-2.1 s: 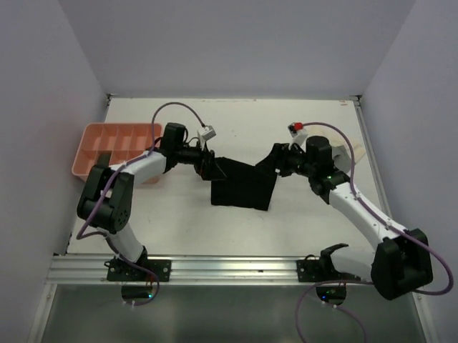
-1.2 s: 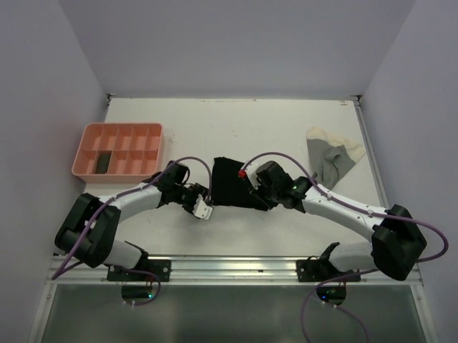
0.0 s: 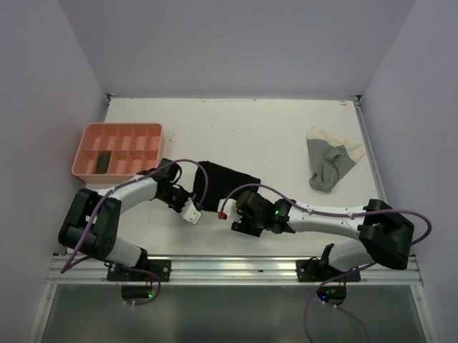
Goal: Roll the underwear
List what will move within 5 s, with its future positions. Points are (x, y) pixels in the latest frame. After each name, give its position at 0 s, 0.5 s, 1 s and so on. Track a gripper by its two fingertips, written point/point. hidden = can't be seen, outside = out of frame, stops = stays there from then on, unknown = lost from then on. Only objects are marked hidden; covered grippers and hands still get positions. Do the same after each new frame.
black underwear: (225, 191) (223, 192) (221, 193) (221, 193) (221, 194) (223, 194) (224, 188) (224, 175) (223, 176) (222, 181) (219, 184)
robot's left gripper: (195, 207)/(195, 207) (194, 208)/(194, 208) (193, 209)/(193, 209) (193, 210)/(193, 210) (192, 211)/(192, 211) (192, 203)/(192, 203) (195, 182)/(195, 182) (208, 160)/(208, 160) (211, 147)/(214, 153) (194, 111)/(204, 130) (186, 151)/(198, 168)
robot's right gripper: (247, 228)/(250, 215) (241, 223)/(243, 215) (242, 217)/(242, 216) (242, 223)/(245, 212) (239, 215)/(239, 214) (240, 219)/(240, 219) (241, 212)/(241, 212) (244, 188)/(244, 188) (245, 178)/(245, 178) (242, 190)/(242, 191) (218, 177)/(226, 182)

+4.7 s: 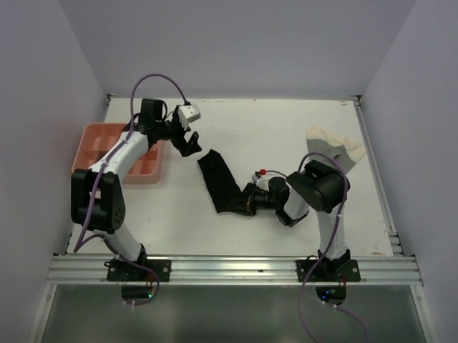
robot's left gripper: (191, 131)/(202, 149) (185, 148)/(198, 163) (190, 169)/(194, 172) (208, 162)/(214, 168) (197, 119)/(214, 134) (178, 158)/(186, 169) (175, 173)/(184, 189) (182, 181)/(190, 199) (184, 187)/(190, 200) (186, 192)/(188, 197) (191, 195)/(192, 195)
robot's right gripper: (226, 204)/(226, 206) (230, 161)/(233, 161) (242, 189)/(242, 189) (219, 212)/(219, 212) (223, 198)/(230, 196) (216, 193)/(221, 191) (206, 197)/(209, 196) (206, 200)/(209, 200) (209, 203)/(212, 203) stops

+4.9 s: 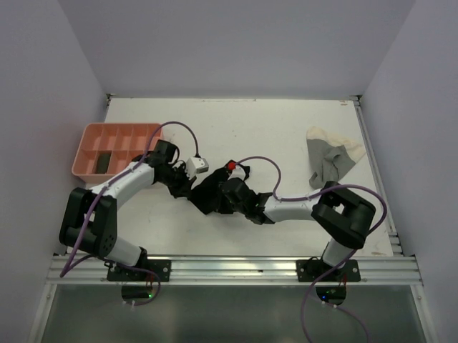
robot's left gripper: (190, 195)/(191, 195) (197, 197)/(197, 198) (203, 205)/(203, 206) (208, 205)/(208, 206) stops
robot's right gripper: (210, 204)/(213, 204) (206, 206)/(209, 207) (207, 206)/(209, 207) (217, 201)/(221, 202) (250, 174)/(261, 178) (239, 174)/(248, 177) (237, 177)/(243, 179) (241, 176)/(241, 176) (253, 168)/(253, 168) (253, 174)/(257, 175) (248, 166)/(254, 168)

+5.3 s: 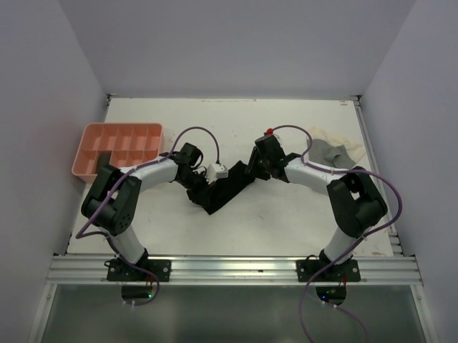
robot's left gripper: (207, 206)/(208, 207) (207, 206)/(208, 207) (207, 206)/(208, 207) (207, 206)/(208, 207) (207, 206)/(208, 207) (207, 206)/(208, 207) (207, 206)/(208, 207) (207, 206)/(208, 208) (207, 206)/(209, 212) (204, 211)/(205, 219) (207, 207)/(208, 216)
robot's right gripper: (245, 171)/(253, 174) (246, 174)/(251, 176) (249, 176)/(249, 176) (247, 175)/(253, 177) (246, 176)/(252, 178) (249, 178)/(249, 178) (256, 173)/(256, 173) (257, 183)/(258, 183) (247, 158)/(251, 160) (232, 180)/(235, 181) (224, 175)/(227, 176)

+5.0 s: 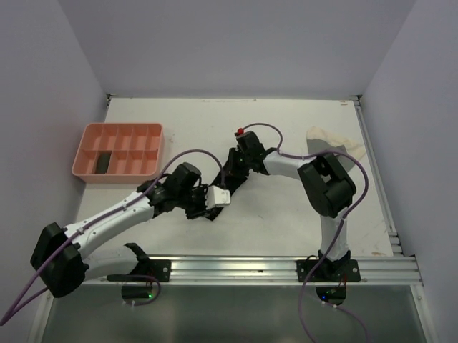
robot's left gripper: (207, 205)/(208, 214) (185, 170)/(193, 176) (182, 165)/(192, 171) (189, 166)/(198, 172) (211, 178)/(213, 180) (234, 186)/(235, 187) (229, 193)/(230, 193) (227, 185)/(232, 191) (219, 199)/(221, 200) (218, 201)/(219, 202) (213, 195)/(215, 198)
robot's right gripper: (223, 175)/(226, 176) (212, 166)/(220, 167) (208, 211)/(217, 213) (216, 214)/(217, 214) (222, 218)/(223, 218) (224, 217)/(224, 217) (232, 216)/(233, 216) (226, 215)/(227, 215) (225, 215)/(226, 215) (237, 192)/(240, 193) (227, 182)/(230, 183)

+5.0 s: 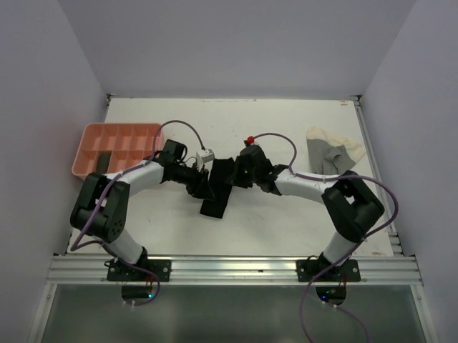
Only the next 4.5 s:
black underwear: (218, 188) (218, 188) (219, 194) (220, 196) (219, 195) (218, 195) (217, 197) stops
robot's left gripper: (212, 194)/(214, 198) (196, 182)/(199, 185) (195, 178)/(198, 182) (195, 175)/(198, 180) (196, 171)/(200, 177) (197, 170)/(200, 176) (197, 173)/(201, 180) (193, 164)/(199, 174) (190, 173)/(194, 186) (193, 204)/(189, 222)
robot's right gripper: (226, 181)/(228, 182) (215, 190)/(216, 191) (215, 195)/(217, 196) (213, 168)/(221, 172) (210, 170)/(217, 176) (205, 158)/(211, 163) (208, 156)/(215, 161) (203, 206)/(211, 209) (202, 208)/(208, 212) (202, 197)/(207, 198)

